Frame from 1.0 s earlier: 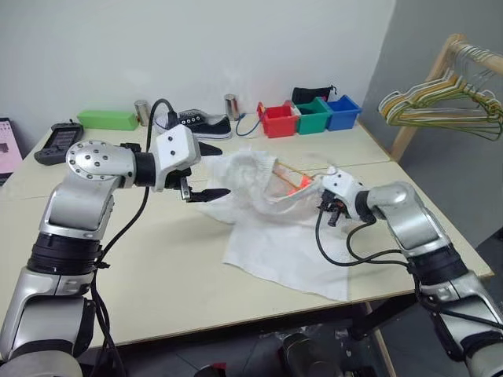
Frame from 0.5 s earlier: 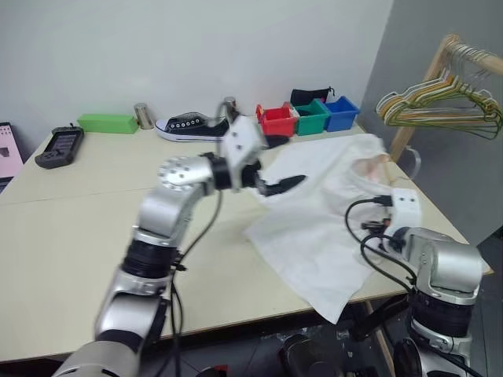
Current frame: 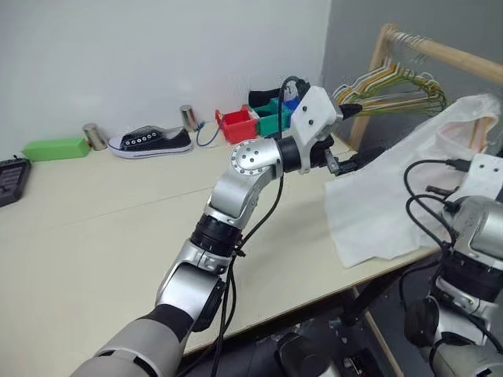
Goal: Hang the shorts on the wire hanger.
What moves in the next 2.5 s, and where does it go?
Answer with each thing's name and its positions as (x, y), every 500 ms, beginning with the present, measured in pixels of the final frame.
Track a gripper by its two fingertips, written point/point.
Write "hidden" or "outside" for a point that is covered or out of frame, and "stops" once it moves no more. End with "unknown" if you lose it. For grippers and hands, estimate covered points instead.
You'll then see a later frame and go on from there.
white shorts: (413, 187) (436, 179) (440, 181) (444, 182) (442, 187) (452, 195)
orange wire hanger: (479, 149) hidden hidden hidden hidden (498, 232)
left gripper: (362, 108)/(385, 148) (376, 99)/(399, 142) (375, 101)/(398, 144) (374, 104)/(397, 146) (349, 117)/(369, 156) (231, 127)/(271, 152)
right gripper: (465, 167)/(475, 162) outside outside outside (443, 138)/(489, 127) (329, 135)/(371, 124)

